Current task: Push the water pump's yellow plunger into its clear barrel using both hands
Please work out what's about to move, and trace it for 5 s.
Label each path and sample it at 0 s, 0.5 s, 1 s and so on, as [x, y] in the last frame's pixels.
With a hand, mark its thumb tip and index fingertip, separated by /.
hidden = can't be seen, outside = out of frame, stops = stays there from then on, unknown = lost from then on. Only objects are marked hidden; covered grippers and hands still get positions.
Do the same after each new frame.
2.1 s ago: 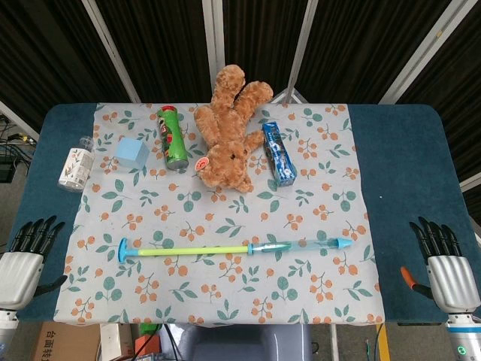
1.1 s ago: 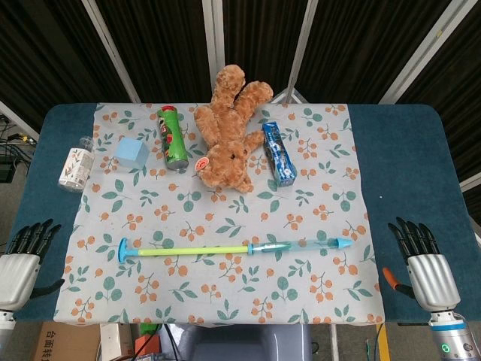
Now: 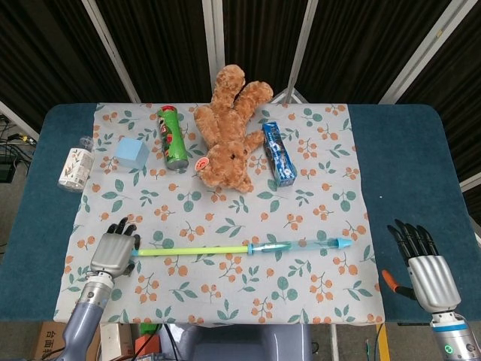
left robot hand: [131, 266]/[137, 248] [129, 262]/[134, 247] [131, 262]/[136, 247] [131, 260]/[136, 247] [131, 259]/[135, 248] [132, 255]/[138, 242] [132, 253]/[138, 240] [131, 254]/[137, 241] [130, 252]/[135, 240] stops
right robot hand: [383, 271]/[388, 226] [382, 272]/[386, 226] [383, 272]/[387, 226] [383, 271]/[387, 226] [383, 270]/[389, 225] [380, 272]/[386, 226] [367, 273]/[366, 228] [347, 275]/[343, 234] [341, 272]/[336, 240] [339, 273]/[334, 245] [338, 271]/[335, 252]

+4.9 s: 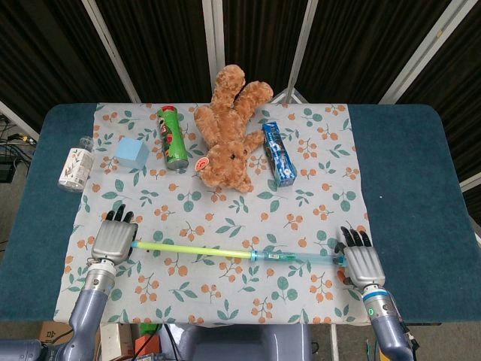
left robot hand: [129, 250]/[135, 238] [129, 251]/[135, 238] [128, 252]/[134, 239] [129, 251]/[135, 238] [133, 251]/[138, 238] [142, 253]/[147, 240] [153, 254]/[157, 242] [162, 255]/[166, 243] [165, 254]/[169, 242] [171, 258]/[175, 246] [179, 261]/[183, 250]
right robot hand: [339, 272]/[336, 251] [336, 271]/[334, 253] [335, 271]/[334, 256] [337, 266]/[336, 253] [334, 264]/[334, 251] [331, 264]/[331, 251] [328, 265]/[327, 251] [319, 265]/[318, 252] [310, 268]/[309, 253] [304, 269]/[304, 256] [303, 268]/[302, 254]

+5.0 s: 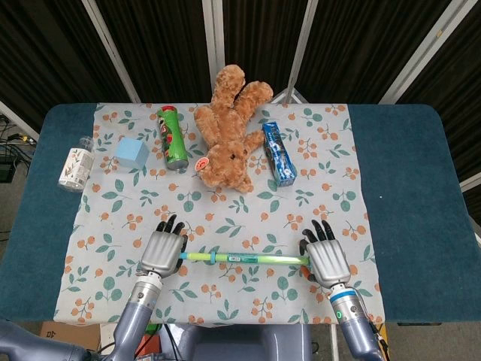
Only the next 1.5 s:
left robot hand: [179, 261]/[183, 250] [184, 262]/[188, 250] [181, 265]/[191, 229] [155, 265]/[165, 217]
right robot hand: [303, 268]/[302, 254] [304, 266]/[303, 253] [308, 262]/[301, 221] [334, 264]/[331, 218]

